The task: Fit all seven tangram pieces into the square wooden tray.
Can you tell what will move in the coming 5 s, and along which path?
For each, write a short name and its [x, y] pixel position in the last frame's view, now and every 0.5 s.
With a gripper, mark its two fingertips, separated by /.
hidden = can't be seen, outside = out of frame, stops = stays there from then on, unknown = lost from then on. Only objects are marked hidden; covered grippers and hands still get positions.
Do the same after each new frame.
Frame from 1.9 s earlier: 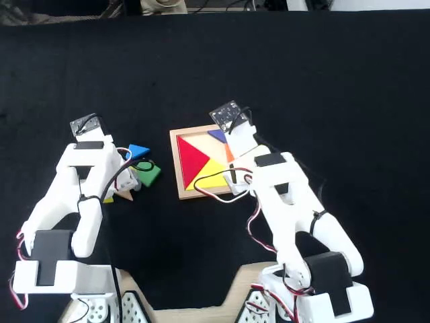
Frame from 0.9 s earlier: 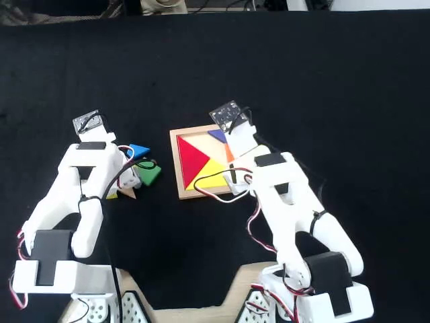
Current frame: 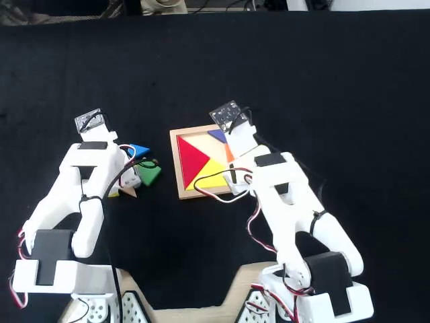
tan small triangle: [127, 189] [125, 181] [144, 169] [204, 149] [217, 150] [219, 154] [221, 157] stops
left gripper: [118, 195]/[132, 185] [116, 186]/[130, 177] [137, 172]/[151, 165] [197, 151]/[211, 147] [209, 151]/[224, 147] [212, 155]/[226, 151] [213, 157]/[229, 153] [212, 155]/[230, 153] [200, 143]/[219, 141] [139, 154]/[165, 161] [130, 160]/[158, 171]
right gripper: [236, 177]/[245, 173] [236, 177]/[245, 173] [279, 159]/[287, 157] [307, 153]/[315, 153] [305, 155]/[314, 155] stops

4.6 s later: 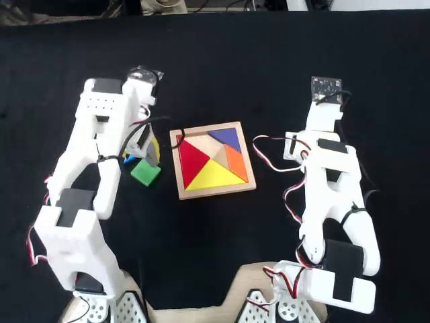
green square: [146, 172] [146, 173] [146, 173] [147, 172] [153, 159] [183, 150] [207, 143] stops
left gripper: [127, 157]/[155, 166] [131, 161]/[159, 173] [135, 166]/[163, 180] [135, 165]/[161, 179] [141, 155]/[168, 164] [172, 145]/[197, 155] [197, 137]/[220, 148] [199, 136]/[224, 150] [191, 129]/[203, 136] [188, 134]/[196, 138] [188, 136]/[196, 140]

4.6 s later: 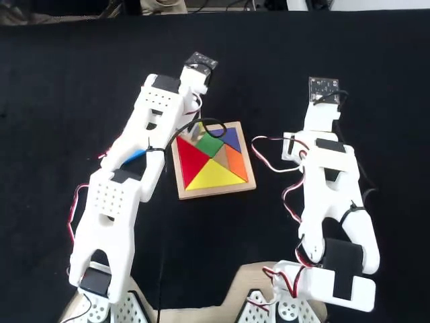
blue small triangle: [135, 152] [135, 152] [135, 152] [135, 152] [135, 152] [135, 152] [135, 151] [135, 144] [135, 140] [132, 140] [128, 139]
left gripper: [187, 136]/[195, 140] [189, 136]/[196, 140] [185, 134]/[193, 138] [152, 111]/[162, 115] [124, 126]/[134, 129] [121, 161]/[131, 165] [127, 155]/[138, 159] [133, 142]/[142, 144] [137, 135]/[146, 137] [131, 136]/[139, 139] [112, 134]/[120, 137]
right gripper: [303, 155]/[312, 156] [303, 155]/[312, 156] [300, 155]/[309, 156] [298, 155]/[307, 155] [298, 155]/[307, 155] [298, 155]/[307, 155] [298, 155]/[307, 155] [296, 154]/[305, 154] stops

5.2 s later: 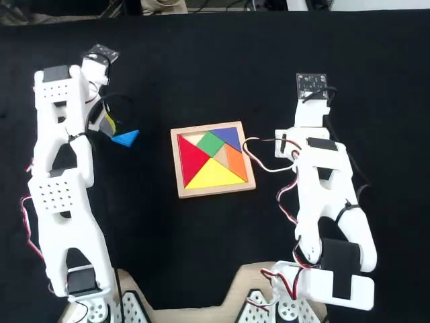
blue small triangle: [126, 139] [127, 138] [127, 137] [128, 137] [127, 136] hidden hidden hidden hidden hidden [189, 144]
left gripper: [104, 133]/[112, 137] [116, 137]/[122, 149] [122, 134]/[127, 154] [124, 127]/[130, 154] [125, 128]/[130, 152] [138, 119]/[142, 140] [160, 112]/[163, 131] [177, 126]/[180, 144] [183, 135]/[187, 153] [189, 140]/[194, 158] [191, 137]/[196, 156]

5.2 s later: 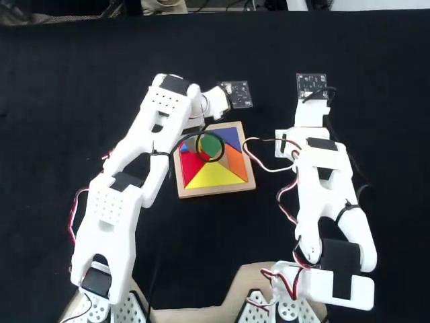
blue small triangle: [189, 143] [191, 142] [191, 142] [193, 138] stops
yellow large triangle: [214, 176] [214, 176] [214, 176] [214, 176] [214, 176] [214, 176] [214, 176] [214, 176] [214, 176] [208, 176] [206, 176]
left gripper: [190, 134]/[196, 153] [186, 137]/[188, 155] [181, 139]/[183, 154] [181, 136]/[183, 147] [181, 132]/[184, 141] [178, 113]/[187, 118] [115, 135]/[124, 137] [101, 171]/[111, 171] [110, 180]/[119, 180] [110, 177]/[120, 177] [101, 139]/[111, 138]
right gripper: [295, 153]/[304, 153] [295, 153]/[304, 153] [295, 153]/[304, 153] [295, 153]/[304, 153] [295, 153]/[304, 153] [294, 153]/[303, 153] [290, 156]/[298, 156] [263, 161]/[271, 159] [254, 164]/[263, 161] [248, 164]/[256, 161] [272, 137]/[283, 135]

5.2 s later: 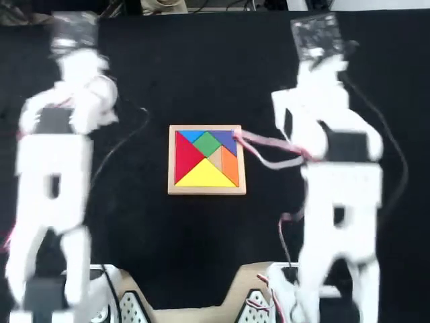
left gripper: [94, 114]/[105, 113] [55, 118]/[67, 113] [80, 140]/[89, 135] [95, 170]/[103, 166] [103, 206]/[112, 204] [101, 215]/[110, 214] stops
right gripper: [290, 118]/[302, 117] [304, 137]/[314, 135] [286, 144]/[295, 141] [283, 169]/[291, 167] [289, 207]/[298, 207] [301, 216]/[310, 217] stops

